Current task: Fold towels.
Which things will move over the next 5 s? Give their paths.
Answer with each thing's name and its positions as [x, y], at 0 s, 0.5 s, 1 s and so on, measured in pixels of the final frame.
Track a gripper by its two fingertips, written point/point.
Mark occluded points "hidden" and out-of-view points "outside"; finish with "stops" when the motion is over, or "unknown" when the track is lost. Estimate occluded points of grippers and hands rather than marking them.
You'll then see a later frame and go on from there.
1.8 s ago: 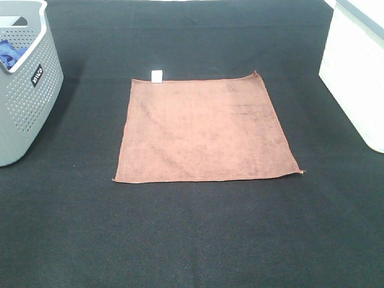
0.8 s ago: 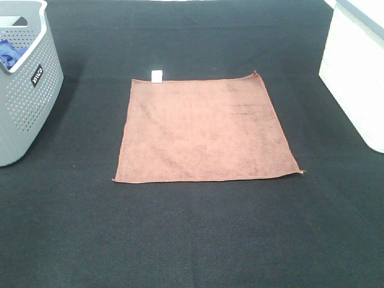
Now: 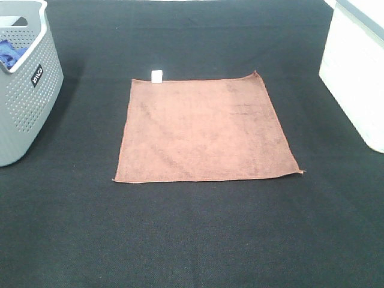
left gripper: outside outside outside outside outside [39, 140]/[27, 154] [93, 149]/[69, 162] [120, 158]/[96, 168] [136, 160]/[115, 170] [149, 161]/[136, 167] [133, 176]/[131, 180]
right gripper: outside outside outside outside outside [347, 124]/[375, 129] [305, 128]/[345, 138] [281, 142]/[315, 153] [269, 149]/[299, 158] [264, 153]/[282, 157] [276, 163]/[280, 164]

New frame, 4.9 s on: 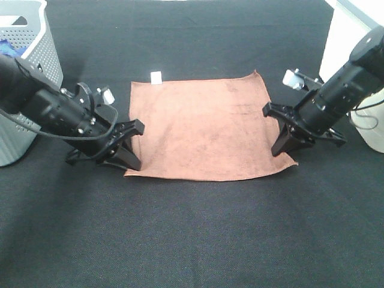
orange-brown towel: [205, 131] [197, 157] [196, 149] [195, 127] [195, 121] [194, 123] [194, 123] [194, 123] [190, 122] [174, 118] [164, 115]
left gripper: [140, 166]/[138, 170] [113, 204]/[111, 208] [115, 175]/[113, 179] [126, 112]/[123, 116] [140, 102]/[137, 106] [150, 103]/[133, 106] [129, 118]/[97, 124] [131, 123]/[106, 130] [124, 115]/[112, 120] [107, 94]/[104, 97] [126, 76]/[123, 78]
right gripper: [273, 155]/[277, 155] [284, 186]/[288, 187] [280, 167]/[283, 169] [266, 104]/[270, 105] [257, 97]/[260, 98] [244, 101]/[270, 109] [254, 106]/[290, 117] stops

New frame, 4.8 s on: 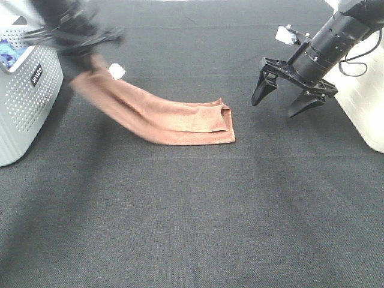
orange-brown towel: [154, 113] [178, 118] [185, 121] [187, 124] stops
left gripper: [95, 70]/[92, 72] [173, 85]/[169, 88] [203, 99]/[197, 103] [222, 93]/[203, 100] [180, 83]/[161, 87] [150, 76]/[130, 79] [138, 71]/[116, 71] outside outside outside outside
right gripper: [253, 106]/[290, 116] [253, 106]/[289, 116] [252, 104]/[287, 116] [246, 102]/[279, 116] [201, 101]/[229, 121] [181, 101]/[204, 125] [216, 85]/[239, 107] [259, 43]/[295, 56] outside outside outside

